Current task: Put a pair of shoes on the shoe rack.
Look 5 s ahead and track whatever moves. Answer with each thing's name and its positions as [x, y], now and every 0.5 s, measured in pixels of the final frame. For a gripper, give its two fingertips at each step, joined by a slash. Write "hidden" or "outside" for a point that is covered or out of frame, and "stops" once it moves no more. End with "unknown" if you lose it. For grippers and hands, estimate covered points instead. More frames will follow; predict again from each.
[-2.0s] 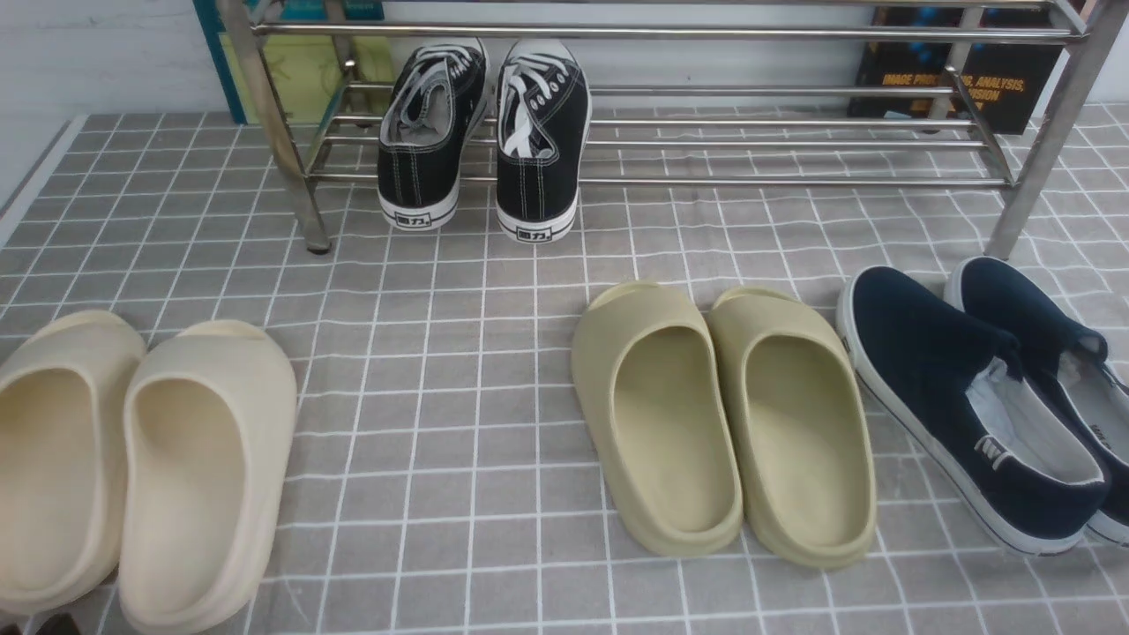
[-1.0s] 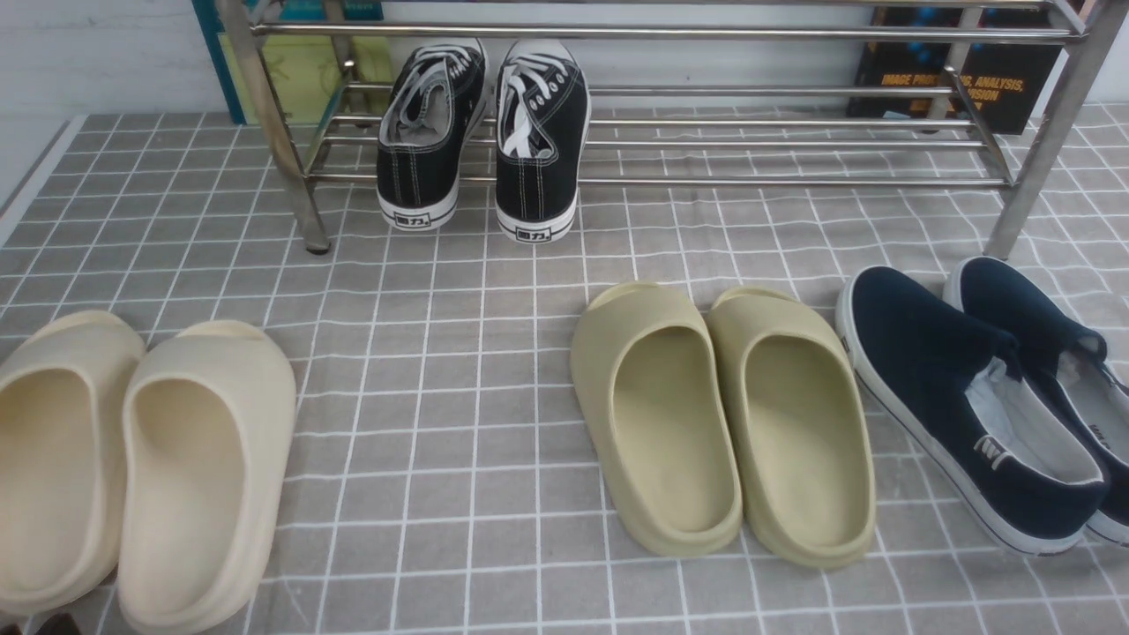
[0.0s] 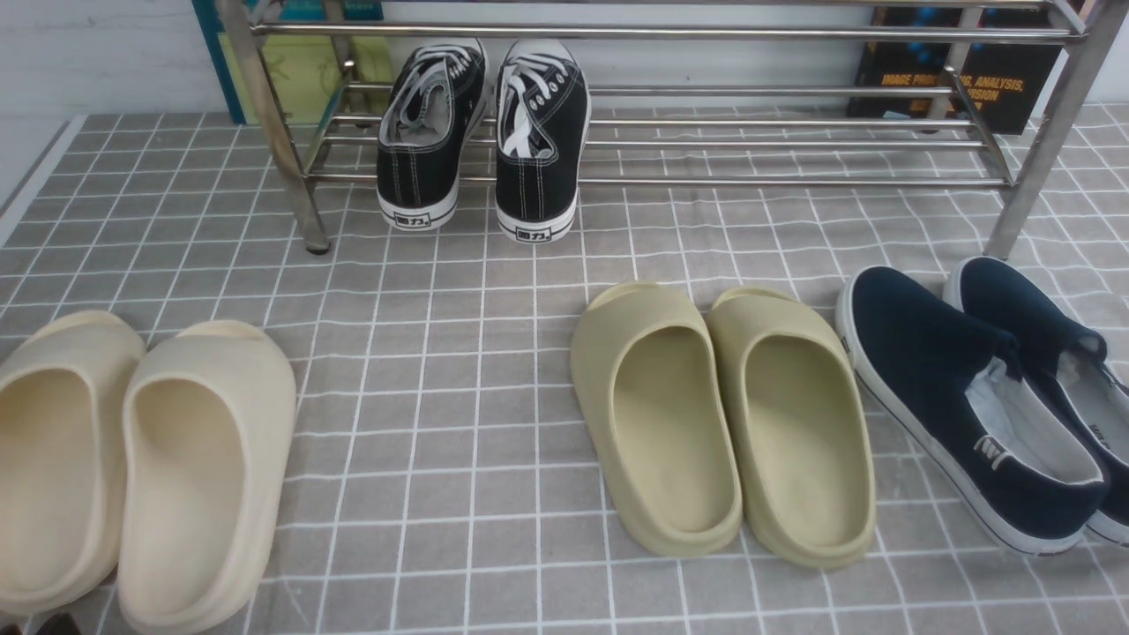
navy slip-on shoe: [970, 409] [970, 409] [970, 409] [970, 409] [970, 409] [970, 409] [970, 409] [965, 362] [952, 246] [866, 197] [796, 145]
robot's right gripper: outside outside outside outside outside outside [1004, 481]/[1066, 460] [1005, 481]/[1011, 479] [974, 311]/[980, 308] [873, 254]/[879, 251] [792, 193]/[797, 191]

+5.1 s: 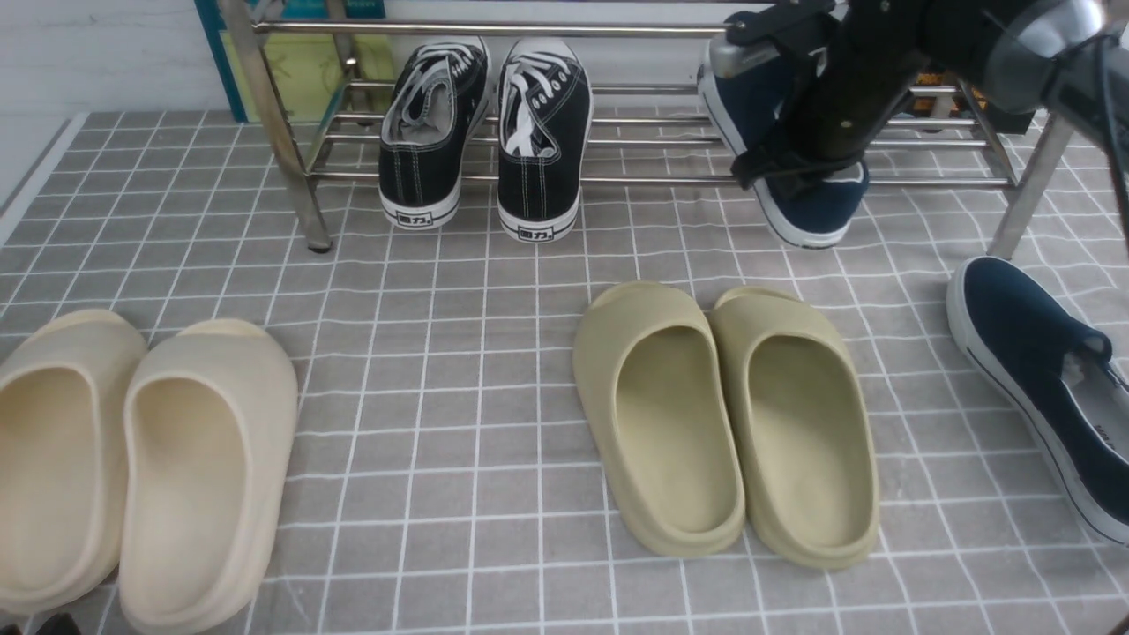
navy slip-on shoe: [1057, 390] [1057, 390] [1057, 390] [1057, 390] [1057, 390] [1057, 390] [1039, 250] [965, 178] [939, 159] [912, 139] [896, 129]
robot's right gripper: [783, 188]/[789, 186] [762, 158]/[784, 150] [833, 155]/[885, 133] [1032, 360]/[1094, 341] [1081, 479]/outside [1104, 470]/[1110, 469] [1057, 300]/[1064, 299] [970, 215]/[976, 214] [914, 181]/[919, 179] [904, 184]/[908, 182] [892, 160]/[896, 158]

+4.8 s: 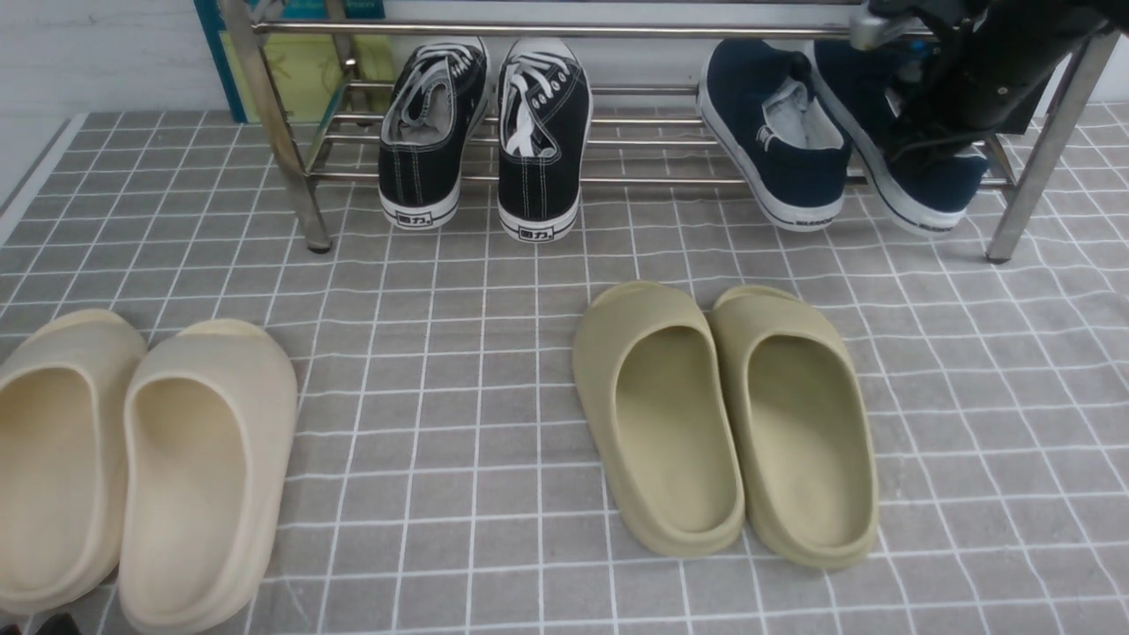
robot's right gripper: [901, 165]/[905, 163] [871, 156]/[878, 153] [900, 119]/[944, 102] [1121, 3]/[1121, 3] outside outside outside outside outside stops

